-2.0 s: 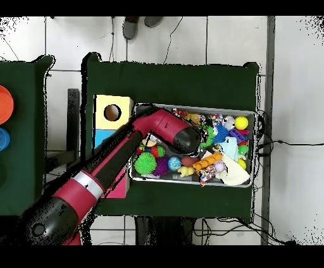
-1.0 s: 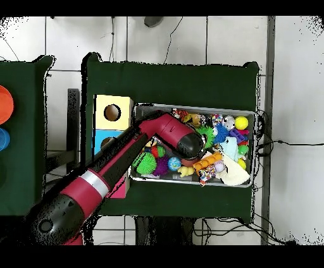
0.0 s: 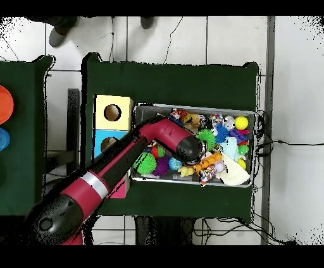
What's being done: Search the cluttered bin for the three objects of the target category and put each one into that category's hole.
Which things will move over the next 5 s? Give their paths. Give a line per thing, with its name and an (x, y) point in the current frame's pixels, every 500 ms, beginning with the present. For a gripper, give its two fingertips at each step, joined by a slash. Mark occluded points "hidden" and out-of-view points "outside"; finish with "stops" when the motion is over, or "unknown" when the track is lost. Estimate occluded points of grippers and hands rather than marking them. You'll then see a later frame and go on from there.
robot gripper: (188, 142)/(186, 155) (189, 142)/(187, 155) (190, 143)/(188, 156) (187, 143)/(185, 156) (185, 144)/(183, 157) (186, 145)/(184, 158) (201, 144)/(199, 157) (205, 142)/(203, 155) (199, 140)/(197, 153) (198, 138)/(196, 151) (198, 137)/(196, 149)

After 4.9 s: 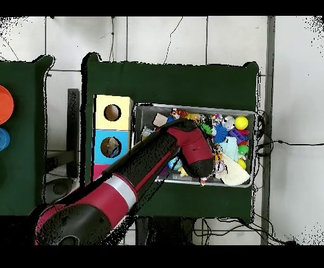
green spiky ball: (203, 133) (203, 133) (203, 133) (201, 134) (191, 134) (161, 141) (157, 139) hidden hidden hidden hidden
silver robot toy: (152, 135) (152, 135) (152, 135) (152, 135) hidden (148, 126) (146, 120) stops
robot gripper: (198, 137)/(196, 150) (199, 137)/(197, 148) (199, 139)/(198, 145) (197, 139)/(196, 145) (188, 140)/(187, 146) (161, 144)/(160, 150) (159, 142)/(157, 153) (173, 143)/(171, 156) (174, 143)/(172, 156) (174, 143)/(172, 156) (184, 142)/(182, 155)

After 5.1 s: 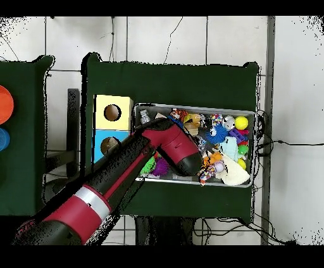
robot gripper: (186, 142)/(184, 155) (194, 142)/(192, 155) (195, 142)/(193, 155) (196, 143)/(194, 156) (196, 144)/(194, 157) (196, 144)/(194, 157) (196, 144)/(194, 157) (197, 142)/(195, 155) (197, 140)/(195, 153) stops

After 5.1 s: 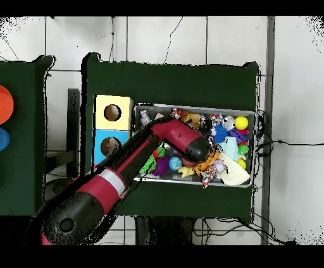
small soccer ball: hidden hidden (196, 148) (196, 148) (196, 148) hidden (181, 154) stops
robot gripper: (196, 140)/(194, 153) (194, 141)/(192, 154) (186, 143)/(184, 156) (185, 143)/(183, 156) (189, 143)/(187, 157) (196, 144)/(194, 157) (201, 143)/(199, 156) stops

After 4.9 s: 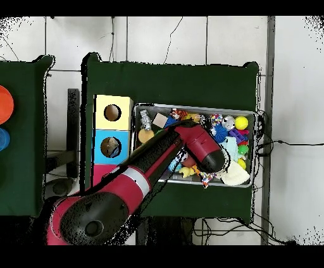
small soccer ball: (181, 154) (181, 154) (181, 154) (181, 154) (177, 154) (173, 155) stops
robot gripper: (204, 143)/(201, 156) (204, 143)/(201, 156) (202, 142)/(200, 155) (201, 141)/(199, 154) (195, 141)/(193, 154) stops

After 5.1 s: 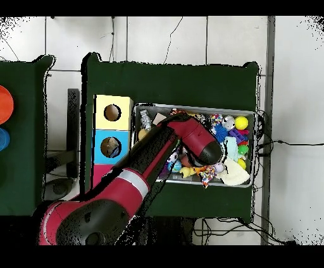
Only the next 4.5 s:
robot gripper: (193, 140)/(191, 153) (192, 139)/(190, 152) (190, 138)/(188, 151) (190, 138)/(188, 151) (190, 138)/(188, 151) (190, 137)/(188, 150) (189, 137)/(187, 150) (190, 137)/(188, 149) (189, 138)/(188, 148) (181, 139)/(179, 149)

